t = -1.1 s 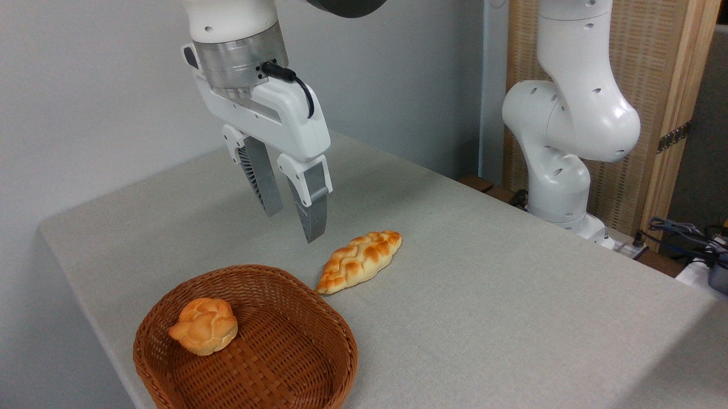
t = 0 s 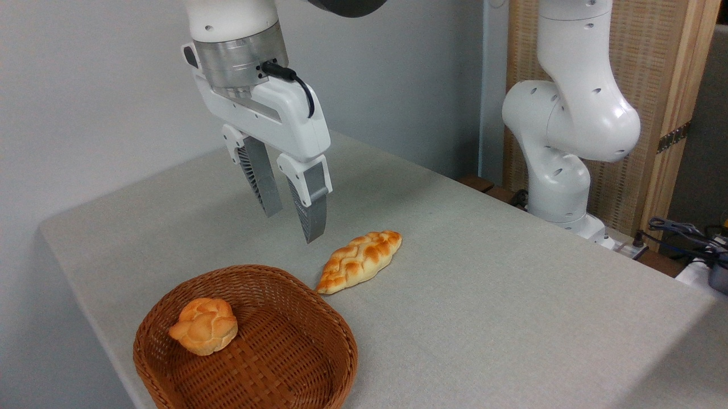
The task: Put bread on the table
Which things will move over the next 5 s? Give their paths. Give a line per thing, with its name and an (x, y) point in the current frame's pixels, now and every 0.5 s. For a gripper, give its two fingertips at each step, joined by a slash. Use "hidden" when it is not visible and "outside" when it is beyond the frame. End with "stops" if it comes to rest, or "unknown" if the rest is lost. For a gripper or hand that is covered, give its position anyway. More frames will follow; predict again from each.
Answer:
round knotted bread roll: (205, 326) (205, 326) (205, 326) (205, 326) (205, 326) (205, 326) (206, 326) (207, 327) (218, 318) (246, 294) (273, 269)
robot gripper: (274, 212)/(315, 239) (274, 212)/(315, 239) (262, 215)/(302, 242) (220, 236)/(257, 267) (189, 270)/(217, 305) (197, 292)/(215, 327) (203, 311)/(213, 346) (206, 316)/(212, 346) (217, 310)/(223, 331) (243, 283)/(251, 304) (268, 257)/(279, 276)

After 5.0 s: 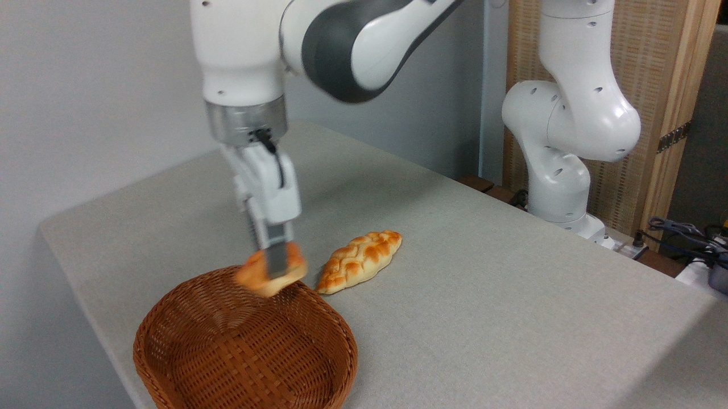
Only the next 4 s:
round knotted bread roll: (273, 269) (367, 269) (394, 278) (394, 278) (399, 285) stops
robot gripper: (268, 257)/(279, 276) (361, 259)/(371, 278) (387, 269)/(397, 289) (386, 268)/(398, 291) (371, 250)/(390, 278) (327, 228)/(355, 259) (269, 205)/(307, 233) (261, 195)/(301, 221) (263, 193)/(303, 220)

